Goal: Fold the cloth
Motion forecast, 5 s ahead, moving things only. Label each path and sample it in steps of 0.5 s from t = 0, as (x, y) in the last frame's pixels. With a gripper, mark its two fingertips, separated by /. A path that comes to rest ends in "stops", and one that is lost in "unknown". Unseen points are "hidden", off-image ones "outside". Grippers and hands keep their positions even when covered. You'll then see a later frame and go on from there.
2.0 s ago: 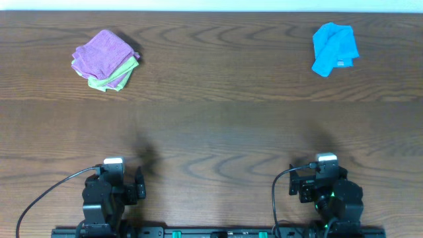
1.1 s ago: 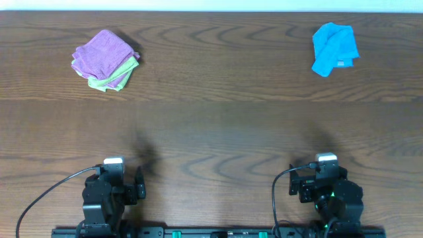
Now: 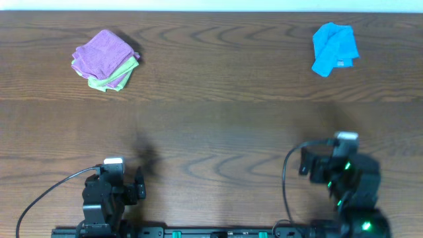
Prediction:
blue cloth: (334, 48) (334, 48) (334, 48) (334, 48) (334, 48) (332, 48) (329, 50) (295, 65) (208, 98) (197, 95) (223, 106)
robot's right gripper: (305, 145)/(340, 147) (334, 61)/(373, 67) (339, 36)/(373, 43) (324, 46)/(351, 52) (314, 58)/(335, 63) (312, 59)/(320, 61) (313, 63)/(313, 63) (281, 58)/(281, 58) (196, 95)/(196, 95) (217, 66)/(218, 64) (265, 70)/(294, 64)

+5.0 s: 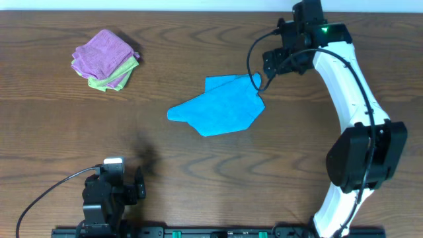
blue cloth: (223, 106) (223, 106) (223, 106) (222, 106) (220, 102) (222, 87) (234, 67) (269, 42) (238, 76) (232, 83) (232, 83)
robot's left gripper: (106, 170)/(139, 169) (106, 169)/(139, 168) (115, 164)/(147, 166) (117, 164)/(148, 166) stops
robot's right gripper: (265, 70)/(294, 64) (259, 87)/(278, 82) (246, 95)/(264, 89) (247, 101)/(254, 99) (253, 96)/(253, 96) (239, 44)/(239, 44) (253, 25)/(253, 25) (275, 23)/(275, 23) (173, 111)/(185, 92) (227, 86)/(249, 71) (242, 88)/(262, 77)

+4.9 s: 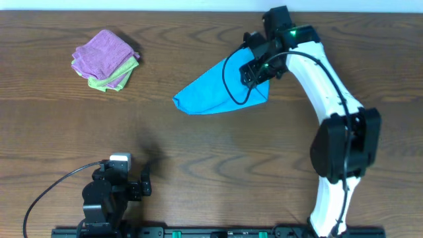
blue cloth: (232, 83) (232, 83) (231, 84) (229, 88) (232, 97) (237, 100) stops
robot's left gripper: (116, 161)/(148, 164) (116, 161)/(148, 164) (116, 161)/(148, 164) (116, 161)/(148, 164) (114, 153)/(146, 153) (123, 146)/(153, 148) (130, 122)/(159, 120) (147, 106)/(170, 97) (169, 114)/(188, 103) (178, 114)/(196, 102) (187, 114)/(200, 107)
robot's right gripper: (242, 83)/(263, 72) (242, 97)/(259, 88) (246, 96)/(252, 92) (255, 111)/(255, 111) (260, 121)/(260, 120) (254, 108)/(268, 101) (254, 105)/(269, 97) (272, 132)/(297, 130) (272, 134)/(299, 135) stops

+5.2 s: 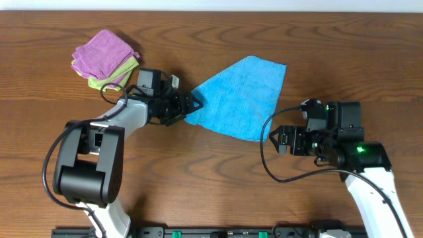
blue cloth: (241, 100) (240, 100) (239, 100) (239, 100) (238, 101) (235, 104) (233, 107) (233, 107) (230, 86) (221, 52) (217, 43)
robot's left gripper: (186, 114)/(203, 105) (185, 118)/(199, 110) (181, 118)/(197, 110) (188, 115)/(191, 114) (183, 124)/(184, 124) (183, 125)/(184, 125) (184, 125)/(185, 125) (185, 125)/(186, 125) (191, 75)/(191, 75) (187, 28)/(187, 28) (170, 20)/(171, 20)
robot's right gripper: (270, 136)/(298, 137) (270, 138)/(298, 140) (270, 137)/(297, 138) (267, 137)/(295, 139) (263, 148)/(286, 151) (256, 141)/(275, 149) (246, 138)/(260, 145) (249, 144)/(249, 144) (253, 81)/(253, 81) (268, 35)/(268, 35) (268, 10)/(268, 10)

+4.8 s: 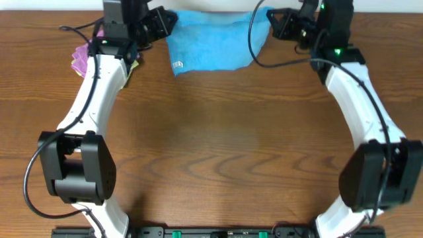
blue cloth: (217, 40) (218, 49) (228, 77) (233, 93) (231, 94) stops
robot's left gripper: (173, 16)/(174, 16) (177, 49)/(177, 49) (189, 86)/(190, 86) (189, 110)/(190, 110) (190, 126)/(190, 126) (194, 95)/(194, 94) (192, 82)/(193, 82) (194, 82)/(195, 81) (188, 85)/(195, 83) (182, 77)/(196, 73) (193, 63)/(194, 63)
robot's right gripper: (268, 11)/(268, 11) (268, 43)/(268, 43) (278, 78)/(278, 78) (281, 111)/(281, 111) (280, 136)/(280, 136) (279, 102)/(279, 102) (276, 94)/(276, 94) (276, 96)/(276, 96) (276, 93)/(282, 93) (271, 93)/(287, 94) (266, 89)/(292, 95)

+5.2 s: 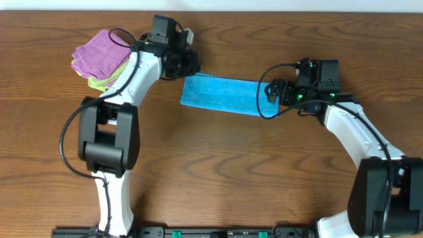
blue cloth: (229, 95) (229, 95) (229, 95) (229, 95) (229, 94) (227, 92) (222, 89) (215, 88) (211, 88) (204, 86) (198, 87)
robot's left gripper: (199, 69)/(199, 69) (204, 84)/(205, 84) (204, 86)/(205, 86) (204, 87)/(204, 87) (204, 87)/(204, 87) (204, 87)/(204, 87) (204, 87)/(205, 87) (204, 86)/(205, 86) (194, 71)/(194, 71) (168, 55)/(168, 55) (166, 57)/(167, 57)
robot's right gripper: (266, 89)/(291, 95) (264, 90)/(289, 98) (261, 94)/(282, 102) (259, 90)/(270, 95) (263, 94)/(263, 94) (262, 80)/(262, 80) (237, 76)/(237, 76) (225, 70)/(225, 70) (216, 76)/(216, 76) (204, 75)/(204, 75) (194, 81)/(195, 81)

